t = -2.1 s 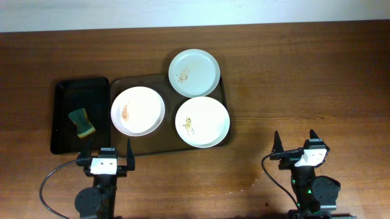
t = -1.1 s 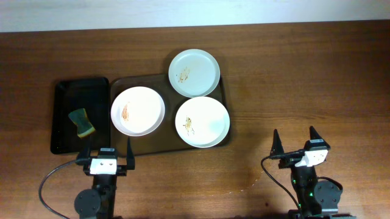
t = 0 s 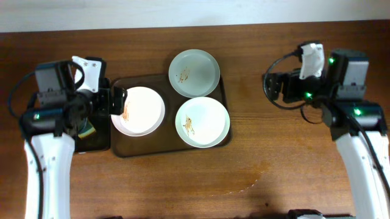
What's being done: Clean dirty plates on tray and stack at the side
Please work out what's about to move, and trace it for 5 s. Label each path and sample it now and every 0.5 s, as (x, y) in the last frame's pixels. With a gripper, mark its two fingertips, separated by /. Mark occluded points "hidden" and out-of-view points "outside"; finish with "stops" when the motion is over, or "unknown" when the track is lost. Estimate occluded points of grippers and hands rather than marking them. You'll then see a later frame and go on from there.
pale pink plate: (138, 111) (138, 111) (138, 111) (138, 117) (141, 120) (148, 116) stops
green and yellow sponge: (82, 123) (82, 123) (82, 123) (82, 123) (84, 124) (113, 106) (138, 112) (134, 107) (133, 106) (135, 112) (108, 104)
robot's left gripper: (94, 91)/(126, 93) (66, 108)/(95, 96) (61, 121)/(89, 107) (53, 122)/(73, 112) (83, 129)/(91, 125) (109, 109)/(109, 109) (139, 117)/(139, 117) (142, 118)/(142, 118) (148, 113)/(148, 113) (140, 124)/(140, 124) (124, 101)/(124, 101)
robot's right gripper: (261, 76)/(289, 70) (166, 88)/(186, 82) (158, 109)/(169, 106) (162, 108)/(162, 108) (166, 113)/(166, 113) (172, 108)/(172, 108) stops

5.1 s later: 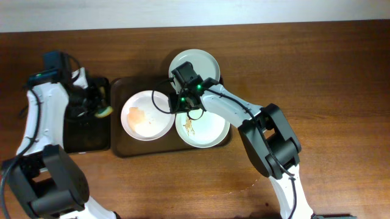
pale pink plate: (148, 115) (159, 105) (161, 89) (280, 71) (281, 84) (283, 97) stops
cream white plate: (202, 122) (202, 122) (202, 122) (202, 122) (202, 122) (202, 122) (198, 121) (171, 119) (168, 119) (165, 120) (163, 121)
green and yellow sponge: (102, 103) (80, 112) (80, 112) (80, 112) (80, 112) (80, 111) (80, 111) (80, 111) (80, 111) (115, 102) (147, 113)
robot's left gripper: (103, 106)/(103, 106) (80, 112)/(81, 111) (80, 112)/(81, 111) (80, 112)/(81, 111) (80, 111)/(81, 111) (80, 111)/(81, 110) (80, 111)/(81, 110) (80, 110)/(81, 110) (80, 111)/(81, 110) (106, 100)/(106, 100) (154, 118)/(154, 118)
robot's right gripper: (172, 107)/(172, 107) (176, 87)/(176, 87) (170, 84)/(170, 84) (313, 71)/(313, 72) (303, 103)/(313, 108) (221, 118)/(230, 119) (220, 136)/(226, 137) (186, 134)/(192, 133) (191, 117)/(200, 116) (189, 119)/(190, 119) (188, 119)/(188, 119)

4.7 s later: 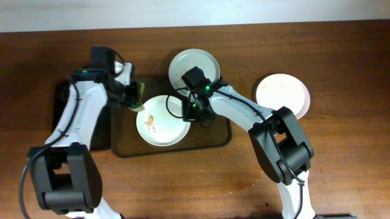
cream white plate: (163, 120) (163, 121) (163, 120) (162, 119) (162, 119) (162, 119) (162, 119) (164, 119) (178, 118) (217, 101) (255, 84)
green and yellow sponge: (138, 97) (153, 123) (151, 122) (149, 121) (151, 118) (156, 113) (155, 109) (150, 106) (114, 91) stops
robot's left gripper: (139, 100)/(139, 100) (155, 126)/(155, 126) (149, 115)/(149, 115) (160, 114)/(160, 114) (165, 122)/(165, 122) (148, 130)/(148, 130) (147, 118)/(147, 118) (157, 110)/(157, 110) (115, 93)/(115, 93) stops
robot's right gripper: (188, 119)/(189, 119) (188, 119)/(188, 119) (187, 119)/(187, 119) (187, 119)/(187, 119) (187, 119)/(187, 119) (187, 119)/(187, 119) (187, 119)/(187, 119) (187, 119)/(187, 119) (200, 107)/(201, 107) (195, 91)/(195, 91) (223, 79)/(224, 79)

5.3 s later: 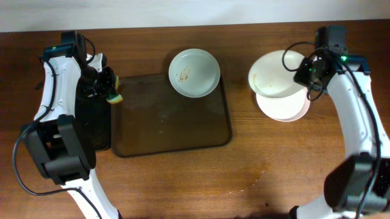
cream white plate: (278, 74) (283, 91) stops
pale blue plate: (194, 73) (194, 73) (191, 78) (178, 101) (172, 105) (166, 110) (165, 109) (164, 108) (164, 113) stops
green and yellow sponge: (114, 91) (114, 91) (114, 91) (117, 91) (132, 96) (146, 100) (152, 106) (156, 105) (153, 114) (149, 113) (155, 96)
robot's left gripper: (116, 93)/(116, 93) (116, 93)/(116, 93) (116, 93)/(116, 93) (116, 93)/(116, 93) (119, 90)/(119, 90) (148, 101)/(148, 101) (163, 129)/(163, 129) (162, 110)/(162, 110) (147, 107)/(147, 107) (161, 99)/(161, 99) (167, 107)/(167, 107)
robot's right gripper: (308, 80)/(308, 80) (282, 84)/(292, 89) (207, 91)/(217, 93) (190, 122)/(195, 122) (187, 104)/(198, 102) (190, 107)/(190, 107) stops

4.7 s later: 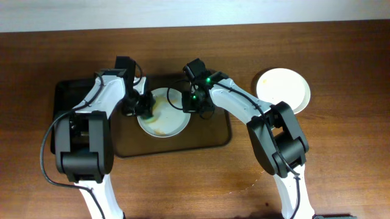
pale blue plate: (164, 113) (163, 113) (180, 95) (192, 75) (233, 81) (273, 87) (283, 91) stops
green and yellow sponge: (150, 109) (158, 88) (112, 88) (88, 97) (88, 98) (88, 98) (79, 108) (74, 127) stops
robot's left gripper: (151, 113)/(151, 113) (160, 90)/(160, 90) (113, 100)/(113, 100) (88, 96)/(88, 96) (88, 97)/(88, 97) (88, 97)/(88, 97) (80, 108)/(80, 108) (73, 104)/(101, 91) (74, 86)/(106, 75) stops
robot's right gripper: (189, 109)/(189, 109) (188, 110)/(189, 110) (211, 84)/(211, 84) (205, 76)/(205, 76) (276, 72)/(276, 72) (307, 92)/(308, 92) (261, 71)/(280, 80) (246, 71)/(273, 74) (282, 84)/(320, 86) (283, 118)/(319, 114) (271, 132)/(303, 127)

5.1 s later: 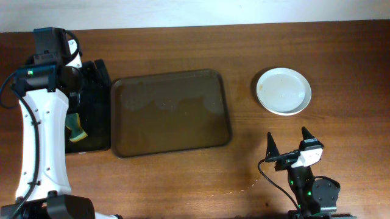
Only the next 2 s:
robot's left gripper: (74, 86)/(106, 75) (74, 86)/(106, 75) (66, 95)/(101, 85) (91, 138)/(124, 135) (94, 140)/(128, 140)

